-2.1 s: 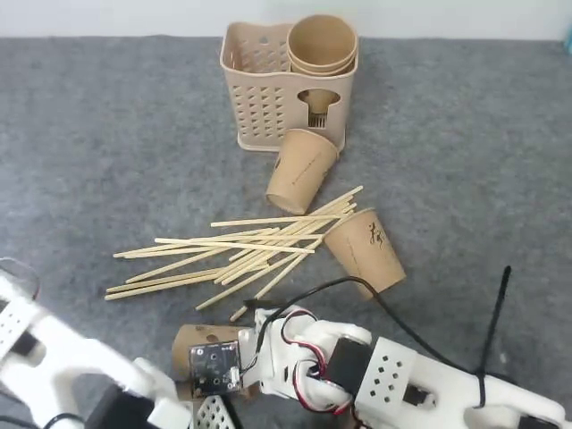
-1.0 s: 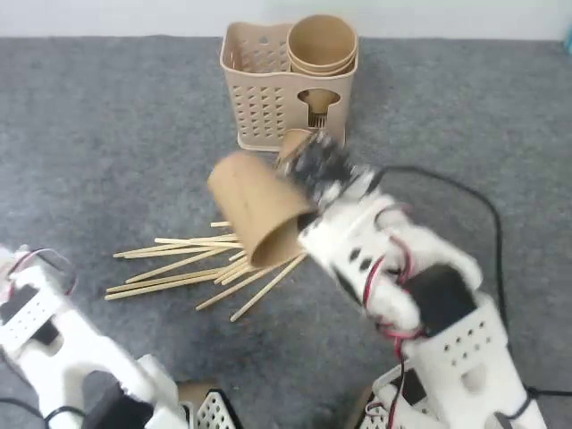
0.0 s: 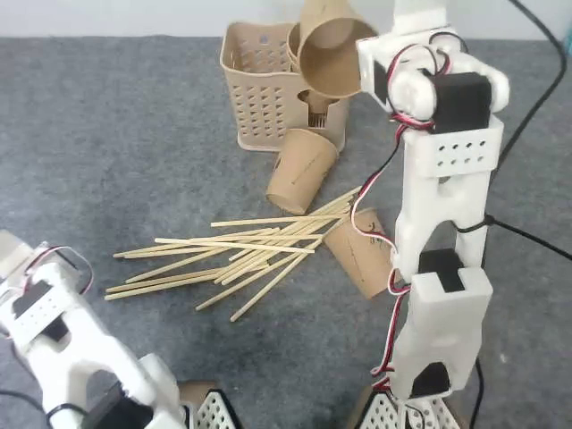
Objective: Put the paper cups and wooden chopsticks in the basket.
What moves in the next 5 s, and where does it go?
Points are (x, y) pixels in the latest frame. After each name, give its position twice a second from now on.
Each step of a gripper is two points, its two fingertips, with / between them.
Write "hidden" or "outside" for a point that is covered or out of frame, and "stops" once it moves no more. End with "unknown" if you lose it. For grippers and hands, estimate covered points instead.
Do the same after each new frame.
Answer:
brown paper cup: (333, 45) (334, 44) (334, 46) (337, 49) (341, 46) (335, 47) (327, 50) (320, 52) stops
left gripper: (47, 295)/(54, 290) (47, 295)/(54, 290) (48, 295)/(55, 290) (54, 293)/(61, 289) (55, 293)/(63, 289) (57, 293)/(64, 288) (58, 292)/(65, 287) (70, 282)/(77, 277) (107, 234)/(116, 232) (189, 219)/(198, 220) (262, 208)/(275, 215)
right gripper: (362, 48)/(370, 46) (361, 48)/(369, 46) (360, 51)/(368, 48) (364, 51)/(372, 49) (366, 46)/(374, 44) (369, 47)/(382, 45) (373, 50)/(391, 47) (393, 61)/(416, 59) (442, 121)/(460, 122) (472, 213)/(483, 214) (475, 278)/(483, 280)

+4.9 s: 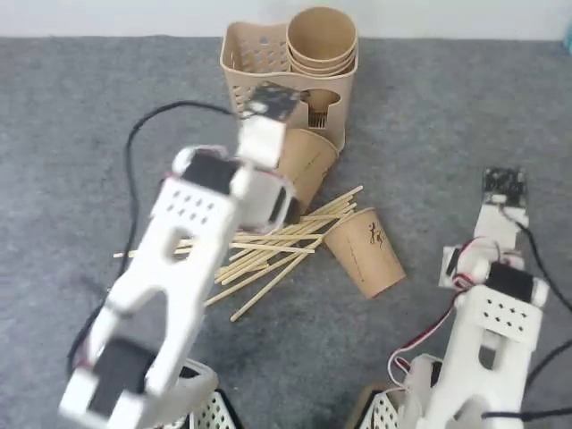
brown paper cup: (365, 253) (365, 253) (365, 253) (365, 254) (365, 254) (366, 255) (366, 255) (367, 255) (368, 250) (362, 219) (362, 172)
wooden chopstick: (282, 220) (282, 220) (282, 220) (282, 220) (282, 220) (282, 220) (282, 220) (282, 220) (282, 221) (265, 209) (233, 186)
wooden chopstick: (250, 238) (250, 238) (250, 238) (250, 238) (250, 238) (250, 238) (250, 238) (250, 238) (250, 238) (246, 236) (223, 238)
wooden chopstick: (234, 246) (234, 246) (234, 246) (234, 246) (234, 246) (234, 246) (234, 246) (234, 246) (234, 246) (227, 259) (211, 290)
wooden chopstick: (292, 265) (292, 265) (292, 265) (291, 265) (290, 265) (289, 265) (286, 265) (282, 267) (272, 271) stops
left gripper: (247, 207)/(256, 210) (324, 210)/(354, 236) (336, 225)/(364, 249) (335, 221)/(354, 238) (333, 217)/(345, 227) (331, 213)/(339, 219) (336, 222)/(354, 245) (344, 232)/(372, 268) (353, 233)/(371, 251) (349, 211)/(357, 217) (341, 175)/(349, 181)
right gripper: (476, 275)/(484, 277) (470, 288)/(477, 290) stops

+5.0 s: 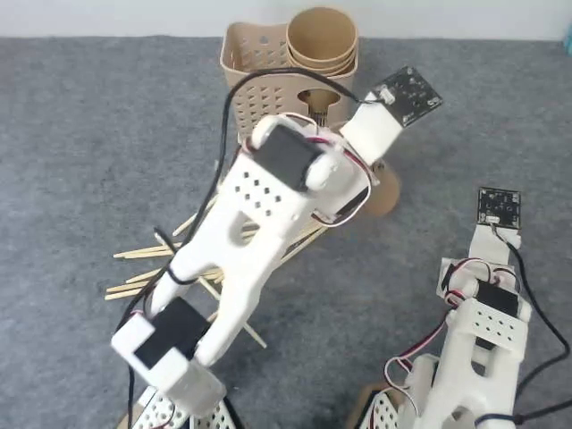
brown paper cup: (362, 172) (322, 79) (303, 29) (303, 19) (306, 23) (310, 27) (315, 32) stops
left gripper: (341, 175)/(349, 181) (319, 86)/(329, 91) (302, 29)/(313, 35) (309, 17)/(319, 22) (313, 22)/(329, 29) (284, 36)/(321, 42) (232, 56)/(303, 59) (190, 103)/(274, 103) (162, 193)/(230, 188) (174, 224)/(234, 223) (190, 233)/(226, 235)
right gripper: (474, 286)/(481, 288) (474, 286)/(481, 288) (472, 287)/(479, 289) (472, 288)/(479, 290) (472, 288)/(479, 290) (471, 288)/(479, 290) (471, 288)/(478, 290) (470, 288)/(477, 289) (469, 287)/(476, 289) (463, 285)/(470, 287) (460, 286)/(467, 287)

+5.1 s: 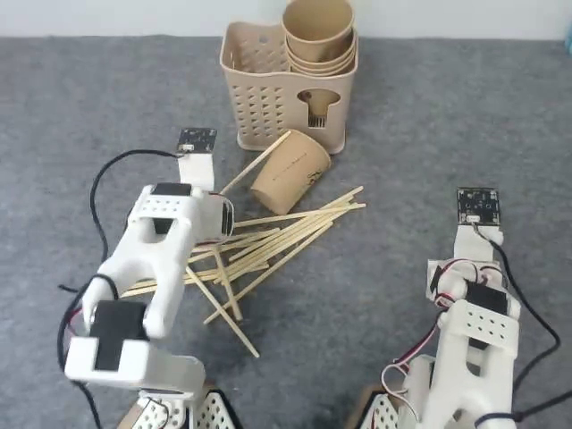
wooden chopstick: (231, 184) (231, 184) (231, 184) (231, 184) (229, 185) (229, 185) (229, 185) (229, 185) (225, 191) (221, 196) (219, 198)
wooden chopstick: (215, 245) (203, 250) (213, 213) (217, 209) (224, 222) (164, 241) (173, 239) stops
wooden chopstick: (209, 296) (209, 296) (205, 298) (194, 309) (189, 314) (185, 315) stops
left gripper: (193, 234)/(223, 237) (202, 234)/(209, 235) (209, 221)/(216, 222) (212, 223)/(219, 224) (211, 231)/(237, 235) (206, 236)/(259, 242) (185, 209)/(234, 209) (198, 177)/(235, 202) (207, 182)/(235, 202) (216, 187)/(234, 202) (220, 189)/(244, 208)

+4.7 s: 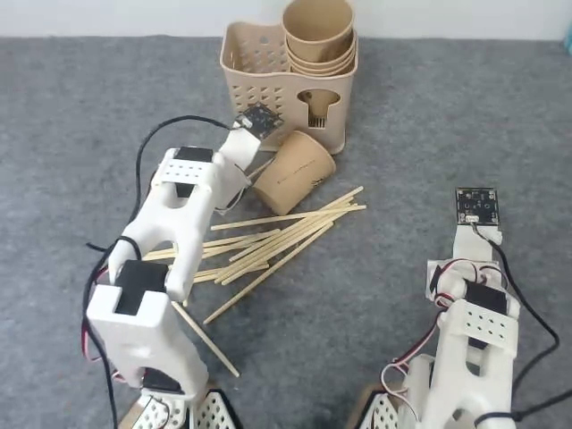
wooden chopstick: (219, 198) (219, 198) (219, 198) (217, 204) (217, 203) (213, 184) (195, 154) (217, 105) (240, 55) (256, 39) (267, 51)
left gripper: (220, 189)/(234, 202) (220, 189)/(250, 213) (219, 188)/(252, 208) (221, 187)/(246, 199) (223, 192)/(230, 198) (212, 180)/(219, 186) (191, 152)/(198, 157) (214, 103)/(221, 107) (236, 54)/(245, 56) (236, 36)/(269, 31) (206, 50)/(277, 37)

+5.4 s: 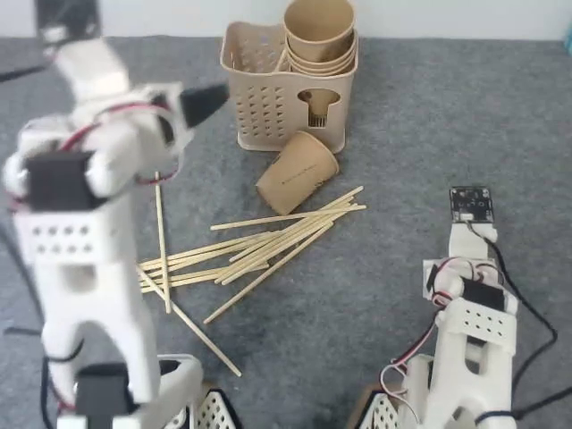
brown paper cup: (320, 52) (320, 52) (320, 52) (320, 52) (319, 52) (312, 53) (305, 54) (300, 55) (300, 55) (300, 55) hidden
brown paper cup: (319, 34) (319, 34) (319, 34) (319, 34) (318, 34) (310, 34) (303, 35) (299, 35) (299, 35) (299, 35) hidden
brown paper cup: (299, 173) (299, 173) (298, 173) (297, 173) (293, 173) (276, 177) (259, 180) (247, 163) (244, 115) (262, 55) (306, 13)
beige plastic basket: (290, 88) (290, 88) (290, 88) (290, 88) (288, 88) (282, 88) (275, 88) stops
wooden chopstick: (270, 82) (270, 82) (270, 82) (270, 82) (269, 82) (263, 83) (257, 84) (254, 84) hidden hidden (254, 84)
left gripper: (139, 98)/(229, 89) (94, 219)/(171, 191) (95, 236)/(163, 202) (96, 253)/(155, 214) (97, 266)/(149, 223) stops
right gripper: (454, 285)/(461, 286) (418, 252)/(427, 249) (385, 221)/(393, 209) (352, 190)/(358, 168) (322, 166)/(327, 138) (304, 168)/(307, 147) (286, 170)/(288, 156) (275, 157)/(276, 147) (274, 120)/(275, 111) (297, 73)/(299, 64) (341, 32)/(344, 22)

